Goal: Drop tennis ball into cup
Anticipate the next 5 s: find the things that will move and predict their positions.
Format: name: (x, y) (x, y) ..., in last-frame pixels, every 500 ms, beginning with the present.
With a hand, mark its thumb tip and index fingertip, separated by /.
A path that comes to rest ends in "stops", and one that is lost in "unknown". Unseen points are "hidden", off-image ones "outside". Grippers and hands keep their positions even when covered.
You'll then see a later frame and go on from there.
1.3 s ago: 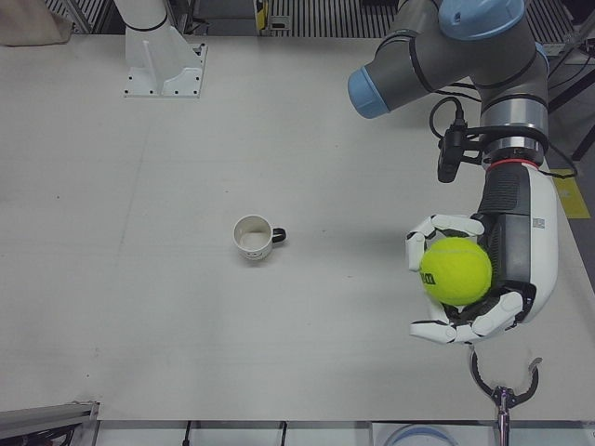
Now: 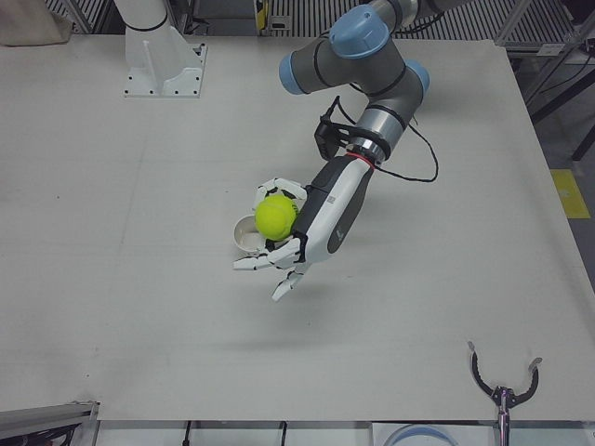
yellow tennis ball: (277, 217) (247, 208) (229, 202) (223, 199) (224, 199) (227, 203) (234, 219) (245, 229) (257, 236) stops
robot hand: (257, 208)/(234, 266) (231, 198)/(207, 251) (213, 191)/(190, 242) (206, 188)/(187, 244) (207, 187)/(195, 258) (207, 184)/(201, 268) (204, 175)/(206, 270) (201, 166)/(204, 269) (196, 157)/(198, 266) (255, 175)/(274, 311) (314, 193)/(350, 357)

